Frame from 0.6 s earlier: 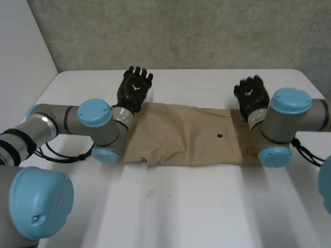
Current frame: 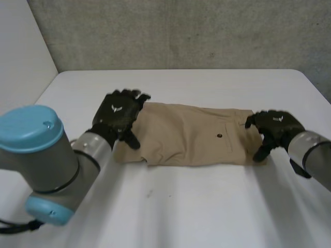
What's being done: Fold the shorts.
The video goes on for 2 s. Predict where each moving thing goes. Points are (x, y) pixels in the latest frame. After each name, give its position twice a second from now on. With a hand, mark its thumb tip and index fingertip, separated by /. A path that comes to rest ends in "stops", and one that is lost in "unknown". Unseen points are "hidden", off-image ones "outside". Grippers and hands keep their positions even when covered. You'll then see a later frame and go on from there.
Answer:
tan shorts: (190, 135) (196, 136) (194, 140) (189, 144) (185, 148)
left black robot hand: (137, 147)/(149, 97) (131, 162)/(141, 113) (139, 156)/(148, 106) (151, 144)/(160, 94) (161, 134)/(169, 85)
right black robot hand: (256, 159)/(247, 127) (268, 146)/(264, 129) (250, 139)/(244, 115) (226, 133)/(215, 98) (206, 129)/(191, 85)

